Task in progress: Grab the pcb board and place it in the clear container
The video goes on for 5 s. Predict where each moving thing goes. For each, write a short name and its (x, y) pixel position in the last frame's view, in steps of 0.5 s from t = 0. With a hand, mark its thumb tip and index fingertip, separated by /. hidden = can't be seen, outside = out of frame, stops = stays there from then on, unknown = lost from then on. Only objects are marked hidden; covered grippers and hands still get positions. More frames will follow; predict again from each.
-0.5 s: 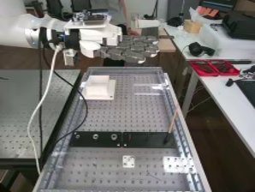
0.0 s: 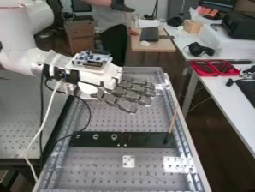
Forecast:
robot hand: (136, 111)/(151, 103) (139, 124)/(153, 116) (143, 136)/(155, 129) (147, 145)/(158, 138) (154, 141)/(164, 134) (160, 140)/(169, 133) (162, 146)/(171, 139) (162, 148)/(171, 141) (161, 151)/(171, 146) (161, 155)/(171, 148) (162, 156)/(171, 148)
human hand in black glove on the left: (128, 8)/(135, 10) (129, 12)/(136, 14) (131, 16)/(137, 18) (132, 19)/(138, 22) (133, 20)/(140, 23) (135, 22)/(142, 24) (135, 23)/(142, 25) (135, 24)/(142, 27) (135, 26)/(142, 29) stops

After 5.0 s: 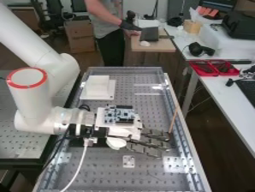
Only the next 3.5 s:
robot hand: (162, 156)/(171, 148) (161, 138)/(170, 131) (160, 121)/(169, 114) (163, 103)/(171, 97) (166, 85)/(172, 81) (169, 77)/(174, 74) (168, 81)/(174, 78) (165, 72)/(172, 68)
human hand in black glove on the left: (135, 26)/(142, 29) (134, 18)/(141, 20) (133, 10)/(140, 11) (137, 11)/(143, 13) (140, 12)/(146, 15) (143, 14)/(149, 16) (139, 11)/(146, 13) (135, 2)/(141, 3)
bare human hand on the right: (130, 37)/(139, 34) (130, 37)/(139, 34) (130, 37)/(139, 34) (130, 37)/(139, 34) (130, 36)/(139, 34) (130, 36)/(139, 34) (132, 34)/(140, 32) (139, 36)/(147, 34)

